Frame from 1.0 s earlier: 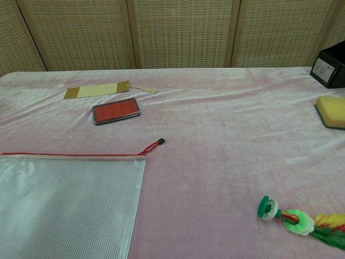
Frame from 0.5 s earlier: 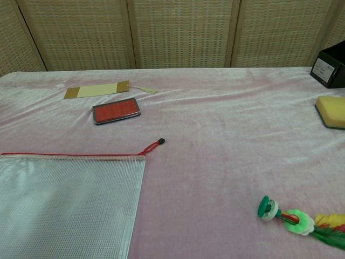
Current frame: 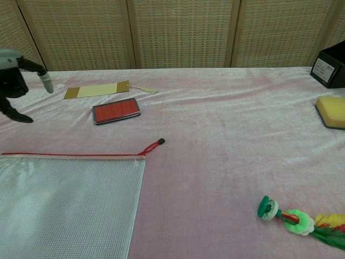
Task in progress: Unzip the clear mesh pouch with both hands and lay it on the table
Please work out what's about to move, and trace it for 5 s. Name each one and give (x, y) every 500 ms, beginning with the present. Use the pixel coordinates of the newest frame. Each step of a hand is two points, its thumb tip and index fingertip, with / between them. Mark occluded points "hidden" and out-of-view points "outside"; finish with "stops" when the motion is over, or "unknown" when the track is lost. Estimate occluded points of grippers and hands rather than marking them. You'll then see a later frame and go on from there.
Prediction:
clear mesh pouch with red zipper: (47, 209) (47, 209) (47, 209) (47, 209) (47, 209) (47, 209) (47, 209) (47, 209) (65, 202) (96, 177) (124, 161)
left robot hand: (32, 121)/(51, 92) (120, 121)/(127, 111) (139, 134)/(143, 129) (148, 144)/(151, 139) (152, 147)/(155, 143) (154, 150)/(157, 145) (152, 151)/(155, 146) (154, 148)/(156, 146) (155, 115)/(157, 113) (161, 69)/(163, 68) (180, 45)/(182, 43)

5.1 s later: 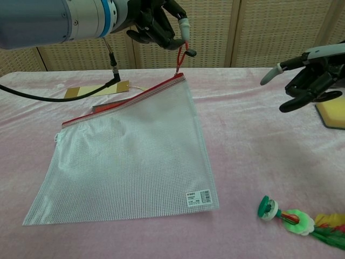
clear mesh pouch with red zipper: (129, 159) (147, 153) (155, 151) (157, 149) (160, 141) (173, 127) (189, 112) (203, 93) (217, 76) (223, 88) (228, 133)
left robot hand: (184, 42)/(186, 40) (201, 36)/(203, 35) (209, 36)/(211, 35) (208, 36)/(211, 35) (192, 41)/(195, 38) (173, 51)/(175, 48) (163, 60)/(166, 56) (139, 64)/(141, 61) (102, 65)/(104, 62) (93, 69)/(96, 60) (69, 70)/(70, 28)
right robot hand: (281, 109)/(261, 83) (239, 99)/(229, 82) (219, 94)/(216, 82) (212, 90)/(213, 82) (214, 77)/(216, 71) (221, 59)/(224, 53) (229, 41)/(231, 37) (248, 21)/(250, 18) (276, 5)/(278, 2) (282, 12)/(284, 5) (279, 32)/(277, 15)

